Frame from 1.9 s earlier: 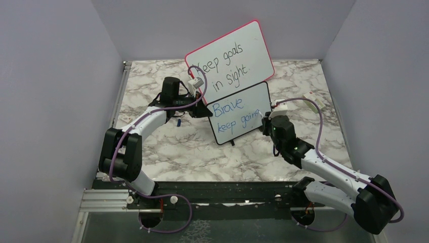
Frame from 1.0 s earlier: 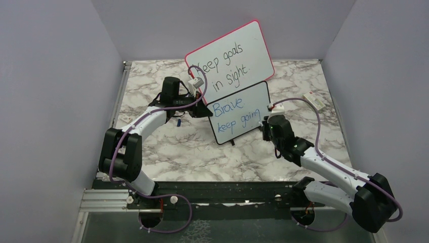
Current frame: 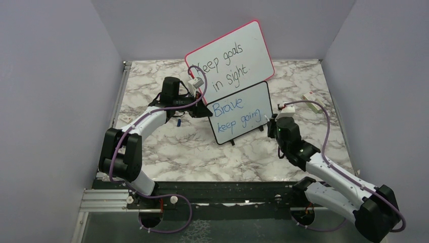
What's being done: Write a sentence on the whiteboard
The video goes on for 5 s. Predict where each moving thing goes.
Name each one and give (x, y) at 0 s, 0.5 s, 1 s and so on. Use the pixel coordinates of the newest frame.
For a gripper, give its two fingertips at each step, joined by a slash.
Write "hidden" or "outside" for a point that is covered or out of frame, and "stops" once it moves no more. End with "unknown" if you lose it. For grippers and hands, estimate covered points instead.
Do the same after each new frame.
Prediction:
white marker pen: (271, 123) (270, 120) (276, 119) (286, 116) (292, 118) (292, 118) (292, 119) (292, 119) (291, 119) (290, 120) (280, 122)
robot's left gripper: (212, 113)/(212, 113) (212, 113)/(212, 113) (212, 113)/(212, 113) (203, 106)/(209, 110) (176, 104)/(195, 107) (172, 119)/(187, 120) (173, 120)/(180, 120) (175, 123)/(181, 123) (176, 124)/(180, 124) (178, 124)/(179, 124) (182, 114)/(183, 114)
robot's right gripper: (269, 122)/(271, 122) (267, 120)/(269, 120) (274, 118)/(276, 118) (286, 115)/(287, 115) (292, 118)/(294, 118) (293, 119)/(295, 119) (292, 119)/(294, 119) (292, 119)/(294, 119) (292, 120)/(293, 120) (290, 120)/(291, 120) (281, 122)/(282, 122)

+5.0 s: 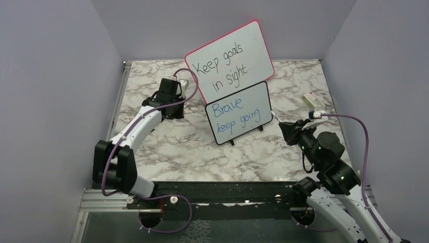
white marker pen: (280, 122) (266, 122) (255, 123) (244, 128) (237, 130) (234, 131) (234, 131) (233, 130) (234, 130) (234, 131) (237, 128)
robot's left gripper: (181, 114)/(182, 114) (193, 114)/(194, 115) (201, 124)/(201, 125) (208, 126)/(208, 127) (212, 128)/(212, 129) (213, 128)/(213, 130) (213, 128)/(213, 130) (213, 128)/(213, 130) (216, 129)/(216, 130) (217, 132)/(217, 134) (219, 133)/(219, 134)
robot's right gripper: (281, 122)/(283, 122) (268, 124)/(269, 123) (258, 125)/(259, 124) (246, 130)/(247, 129) (241, 131)/(241, 130) (239, 131)/(239, 130) (239, 132)/(239, 131) (239, 131)/(239, 130) (237, 130)/(238, 129) (234, 131)/(235, 130) (234, 131)/(235, 130)

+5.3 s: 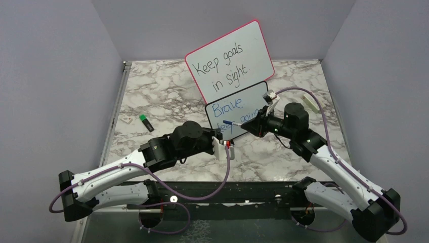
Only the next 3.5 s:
white marker pen: (240, 125) (280, 123) hidden hidden (292, 138) stops
blue marker cap: (227, 122) (275, 117) hidden hidden hidden (294, 127) stops
robot's left gripper: (220, 130)/(221, 133) (184, 105)/(200, 120) (149, 100)/(172, 102) (146, 110)/(169, 111) (147, 110)/(170, 111) (142, 113)/(166, 114) (129, 119)/(152, 117) (126, 122)/(149, 120)
robot's right gripper: (242, 125)/(243, 124) (281, 122)/(283, 122) (297, 129)/(299, 130) (302, 129)/(303, 129) (300, 125)/(308, 130) (313, 109)/(331, 121) (326, 119)/(348, 130) (323, 120)/(345, 130)

